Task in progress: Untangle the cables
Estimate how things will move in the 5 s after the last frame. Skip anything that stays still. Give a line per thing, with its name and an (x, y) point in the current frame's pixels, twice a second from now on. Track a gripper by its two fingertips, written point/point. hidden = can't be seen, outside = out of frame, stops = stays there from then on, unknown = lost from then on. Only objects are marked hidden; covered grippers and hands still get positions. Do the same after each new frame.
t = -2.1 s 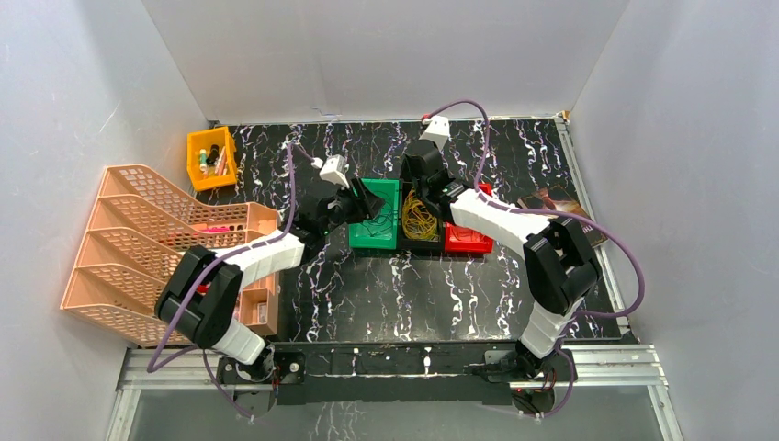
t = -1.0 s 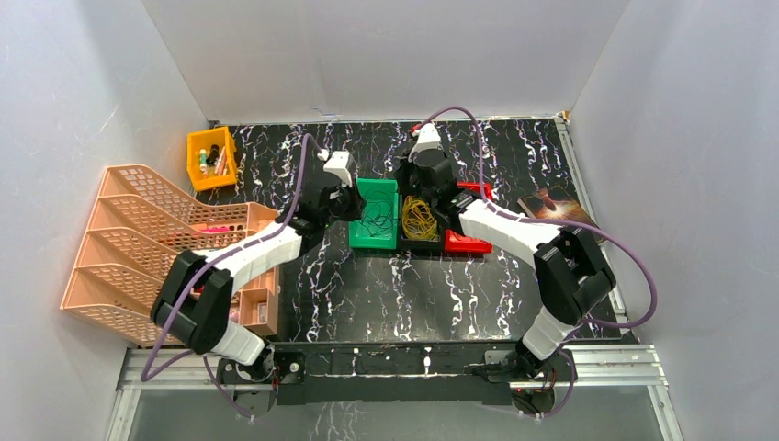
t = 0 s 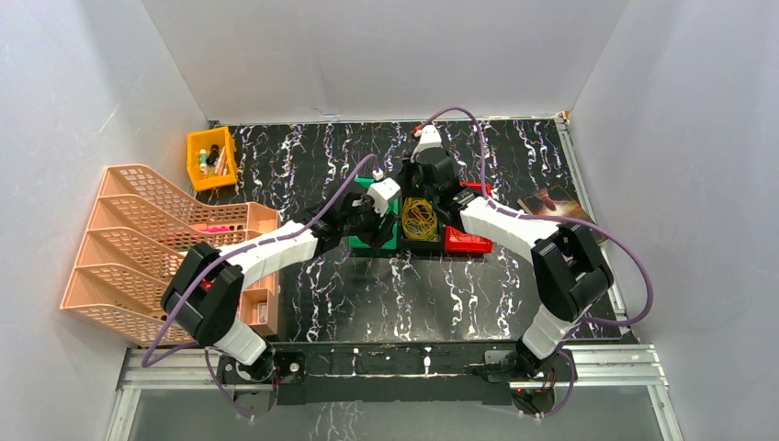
robot's left gripper: (382, 223)/(393, 235) (381, 223)/(384, 225) (373, 225)/(379, 228) (365, 211)/(383, 222) (340, 215)/(361, 221) (325, 217)/(348, 222) (319, 214)/(343, 219) stops
robot's right gripper: (398, 176)/(398, 176) (397, 177)/(397, 177) (394, 180)/(394, 180) (393, 182)/(393, 182) (393, 193)/(393, 193) (383, 202)/(383, 202) (375, 202)/(375, 202) (387, 197)/(387, 197) (400, 198)/(400, 198) (397, 188)/(397, 188) (400, 183)/(400, 183)

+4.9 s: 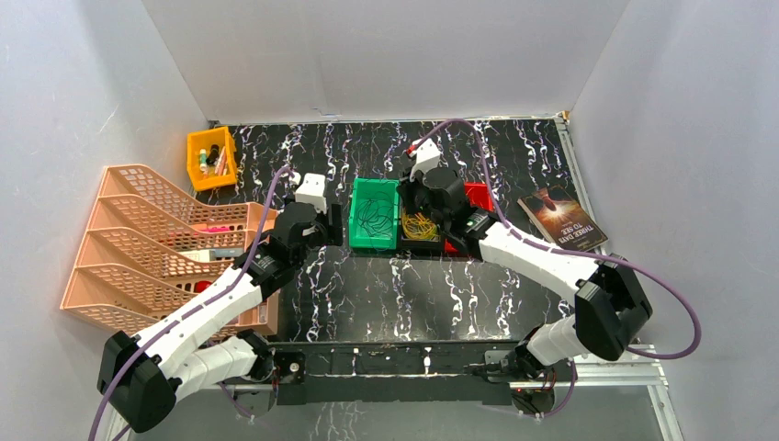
robot's left gripper: (316, 215)/(340, 219) (313, 212)/(338, 216) (311, 213)/(336, 217) (304, 212)/(330, 216) (302, 213)/(328, 216) (301, 212)/(328, 216) (318, 215)/(345, 224) (356, 229)/(378, 253) (368, 233)/(380, 263) (373, 233)/(381, 257) (376, 237)/(382, 254)
robot's right gripper: (400, 186)/(400, 186) (396, 197)/(396, 197) (385, 195)/(385, 195) (375, 198)/(375, 198) (375, 203)/(376, 202) (368, 187)/(380, 182) (386, 198)/(402, 191) (431, 244)/(450, 240) (436, 256)/(460, 255) (436, 262)/(459, 261) (435, 262)/(458, 261)

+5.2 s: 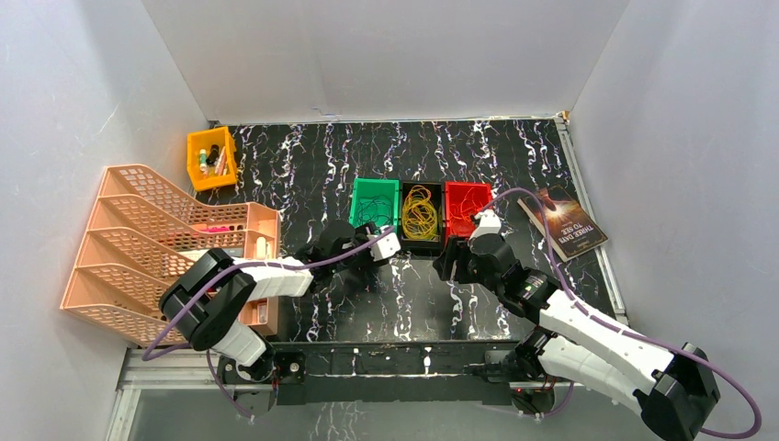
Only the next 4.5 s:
robot's left gripper: (376, 237)/(382, 252) (378, 238)/(380, 242) (387, 223)/(387, 223) (384, 210)/(384, 210) (382, 219)/(382, 219) (377, 210)/(387, 217) (374, 201)/(388, 211) (370, 183)/(390, 196) (346, 178)/(375, 192) (304, 208)/(339, 212)
robot's right gripper: (435, 262)/(458, 261) (435, 264)/(458, 263) (434, 265)/(457, 264) (435, 264)/(458, 263) (435, 264)/(458, 264) (435, 264)/(458, 264) (435, 265)/(458, 264) (436, 264)/(459, 264) (449, 246)/(477, 246) (469, 228)/(507, 227)

